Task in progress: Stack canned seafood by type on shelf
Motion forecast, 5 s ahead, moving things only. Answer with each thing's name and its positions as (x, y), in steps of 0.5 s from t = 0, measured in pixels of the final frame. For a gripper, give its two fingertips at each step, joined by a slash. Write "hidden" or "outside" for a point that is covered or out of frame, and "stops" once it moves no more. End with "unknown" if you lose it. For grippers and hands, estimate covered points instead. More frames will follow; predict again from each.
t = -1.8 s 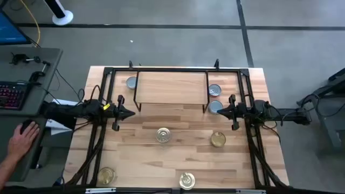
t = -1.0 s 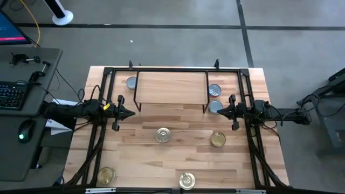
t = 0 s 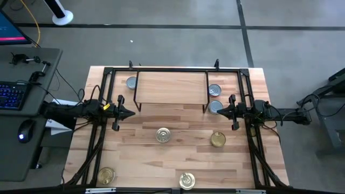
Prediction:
robot's left gripper: (135, 114)/(135, 114) (135, 114)/(135, 114) (135, 114)/(135, 114) (135, 114)/(135, 114) (127, 108)/(127, 108) (129, 92)/(129, 92) (154, 121)/(154, 121) (157, 130)/(157, 130) (158, 133)/(158, 133) (159, 132)/(159, 132) (159, 136)/(159, 136)
robot's right gripper: (216, 111)/(216, 111) (216, 111)/(216, 111) (245, 91)/(245, 91) (221, 94)/(221, 94) (203, 90)/(203, 90) (198, 89)/(198, 89) (178, 122)/(178, 122) (167, 133)/(167, 133) (168, 135)/(168, 135) (169, 132)/(169, 132) (170, 132)/(170, 132)

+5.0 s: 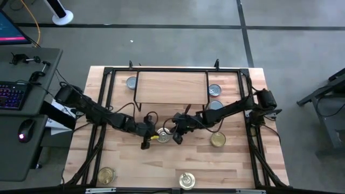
blue-labelled silver tuna can: (164, 135) (166, 134) (163, 135) hidden hidden (164, 130) (164, 130) (164, 130) (165, 131) (167, 134) (175, 125)
robot's left gripper: (159, 136)/(159, 136) (161, 135)/(161, 135) (160, 135)/(160, 135) (156, 135)/(156, 135) (141, 121)/(141, 121) (139, 120)/(139, 120) stops
robot's right gripper: (170, 132)/(170, 132) (175, 130)/(175, 130) (168, 129)/(168, 129) (160, 126)/(160, 126) (157, 123)/(159, 122) (151, 129)/(156, 126) (148, 128)/(153, 124) (160, 123)/(167, 120) (159, 127)/(167, 124) (163, 134)/(170, 131) (168, 127)/(173, 123)

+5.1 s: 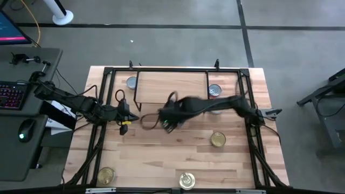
blue-labelled silver tuna can: (177, 122) (189, 95) (191, 84) (191, 84) (194, 86) (197, 89) (193, 90) (185, 90) (182, 90) (185, 90) (189, 90)
robot's right gripper: (174, 118)/(179, 114) (197, 91)/(202, 89) (188, 79)/(191, 81) (188, 79)/(193, 82) (189, 80)/(195, 84) (194, 81)/(200, 84) (195, 82)/(200, 84) (185, 79)/(188, 82) (175, 83)/(179, 86) (180, 82)/(185, 85) (188, 81)/(194, 83)

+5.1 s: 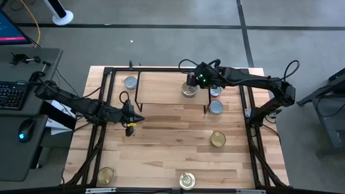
blue-labelled silver tuna can: (187, 181) (187, 181) (187, 181) (187, 181) (187, 181) (187, 181) (186, 180) (188, 178) hidden (174, 135) (173, 136)
robot's left gripper: (144, 119)/(144, 119) (146, 119)/(146, 119) (150, 112)/(150, 112) (151, 113)/(151, 113) (139, 135)/(139, 135) (141, 152)/(141, 152) (141, 143)/(141, 143) (144, 135)/(144, 135) (154, 133)/(154, 133) (170, 135)/(170, 135) (169, 134)/(169, 134)
robot's right gripper: (191, 82)/(197, 83) (188, 86)/(193, 85) (195, 136)/(195, 136) (223, 127)/(223, 127) (206, 136)/(206, 136) (198, 188)/(198, 188) (189, 182)/(189, 182) (183, 158)/(183, 158) (173, 135)/(173, 135) (188, 135)/(188, 135) (184, 133)/(184, 133)

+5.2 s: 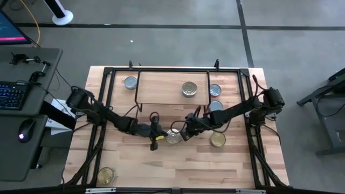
robot's left gripper: (168, 135)/(168, 135) (168, 137)/(168, 137) (167, 139)/(167, 139) (163, 137)/(163, 137) (161, 132)/(161, 132) (144, 123)/(144, 123) (143, 122)/(143, 122) (143, 123)/(143, 123) (143, 124)/(143, 124) (144, 122)/(144, 122) (143, 125)/(143, 125)
robot's right gripper: (184, 134)/(184, 134) (183, 132)/(183, 132) (179, 136)/(179, 136) (169, 135)/(169, 135) (167, 133)/(167, 131) (174, 132)/(168, 124) (179, 126)/(173, 120) (177, 128)/(171, 121) (176, 129)/(179, 119) (174, 117)/(183, 118) (174, 114)/(182, 116)

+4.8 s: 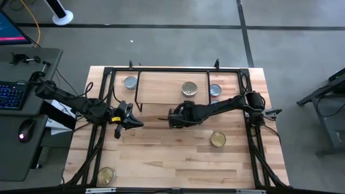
blue-labelled silver tuna can: hidden hidden hidden hidden hidden (186, 86) (188, 83) (193, 81) stops
robot's left gripper: (143, 125)/(143, 125) (143, 125)/(143, 125) (144, 123)/(144, 123) (148, 117)/(148, 117) (150, 118)/(150, 118) (150, 118)/(150, 118) (150, 118)/(150, 118) (150, 118)/(150, 118) (150, 118)/(150, 118) (156, 96)/(156, 96) (182, 80)/(182, 80)
robot's right gripper: (177, 113)/(185, 115) (174, 114)/(182, 116) (190, 130)/(195, 127) (186, 90)/(190, 90) (185, 86)/(188, 86) (184, 85)/(191, 87) (187, 83)/(194, 85) (190, 83)/(194, 84) (190, 90)/(192, 90) (204, 86)/(205, 86) (198, 80)/(198, 80)

